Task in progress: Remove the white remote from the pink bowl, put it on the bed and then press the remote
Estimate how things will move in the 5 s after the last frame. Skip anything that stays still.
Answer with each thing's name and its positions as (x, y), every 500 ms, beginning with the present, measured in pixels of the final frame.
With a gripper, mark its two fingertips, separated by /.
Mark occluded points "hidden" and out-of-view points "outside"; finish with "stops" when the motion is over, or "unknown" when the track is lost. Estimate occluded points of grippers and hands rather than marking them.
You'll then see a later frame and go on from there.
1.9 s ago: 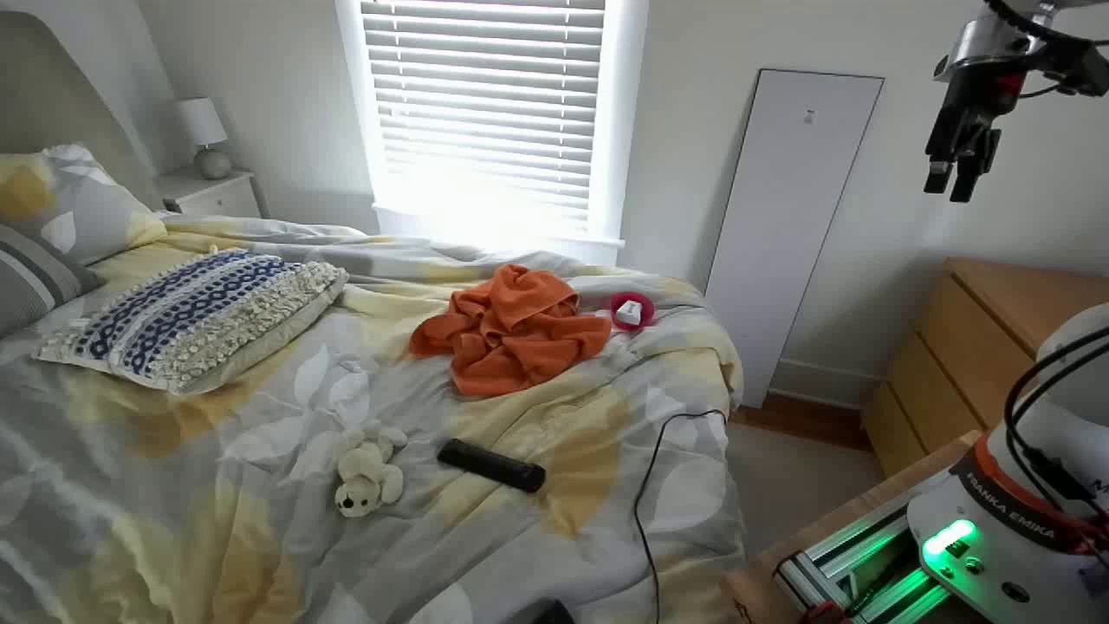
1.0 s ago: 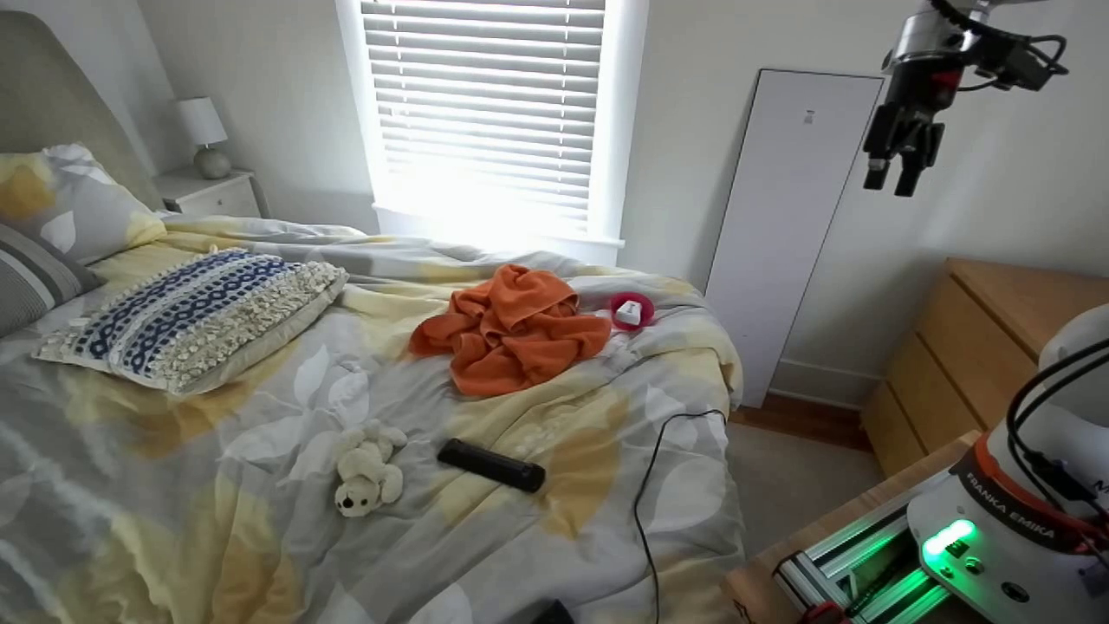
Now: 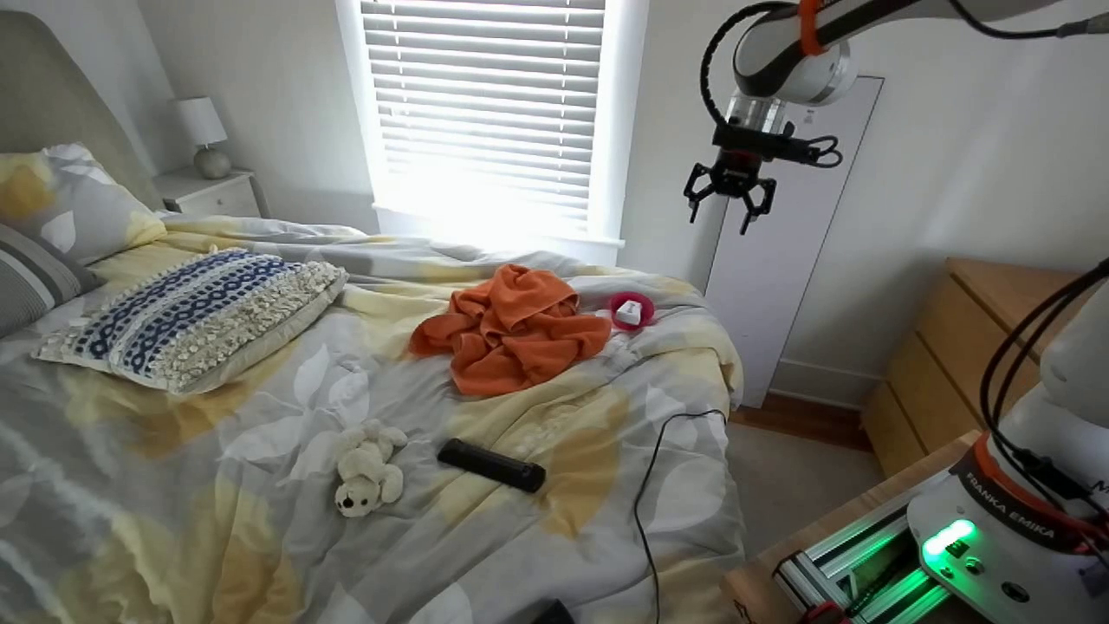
gripper: (742, 232)/(696, 222) (701, 261)/(662, 249) (677, 278)/(641, 269) (677, 275)/(641, 267) (667, 282)/(632, 273) (658, 297)/(625, 288) (654, 303)/(623, 295) (650, 309)/(620, 301) (646, 314)/(625, 308) (642, 312)/(626, 307) (636, 305)/(621, 300)

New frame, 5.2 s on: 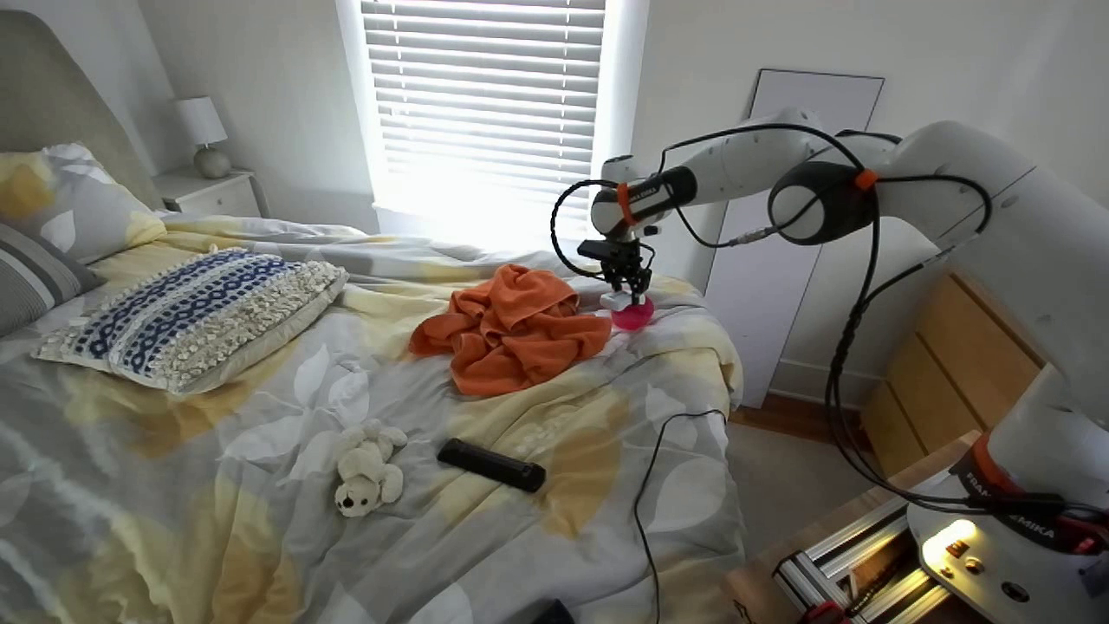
white remote: (620, 300) (625, 306) (631, 319) (645, 333) (660, 348) (667, 363) (669, 375) stops
gripper: (636, 302)/(622, 298) (640, 310)/(625, 304) (643, 323)/(627, 316) (666, 340)/(651, 331) (678, 352)/(664, 343) (686, 369)/(673, 360) (681, 364)/(659, 349) (686, 346)/(661, 331) (686, 346)/(661, 331) (679, 353)/(656, 337) (685, 359)/(677, 351)

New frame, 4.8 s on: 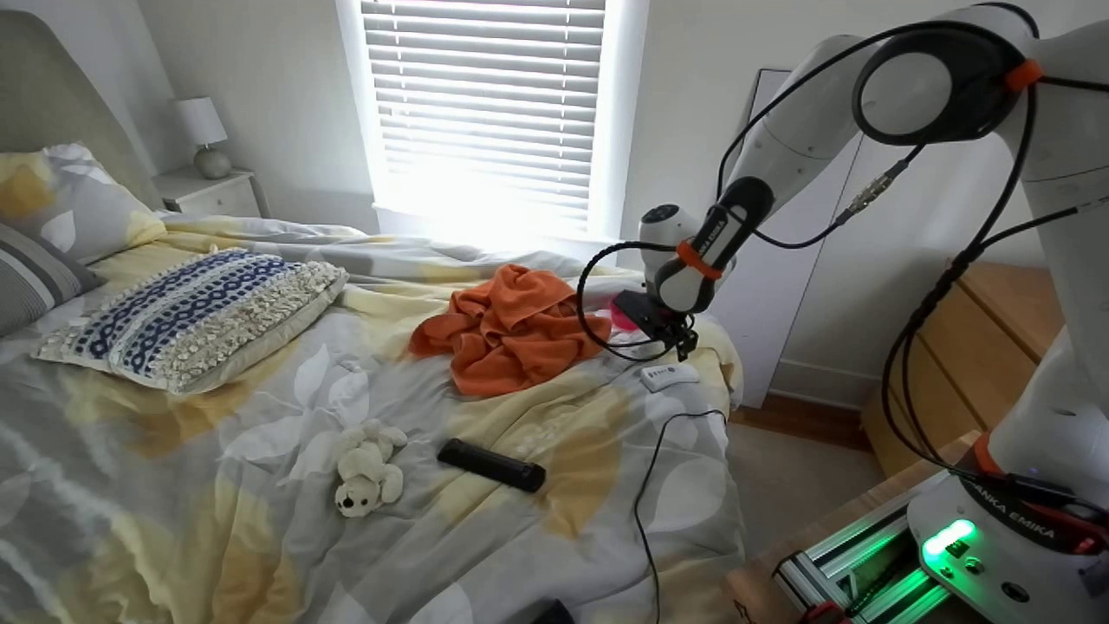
gripper: (683, 358)/(669, 346) (679, 359)/(679, 359) (676, 363)/(675, 363) (675, 365)/(675, 364) (675, 365)/(675, 365) (673, 370)/(673, 370) (672, 371)/(672, 371) (671, 365)/(671, 365) (679, 349)/(675, 346) (689, 334)/(661, 326) (704, 303)/(659, 303)

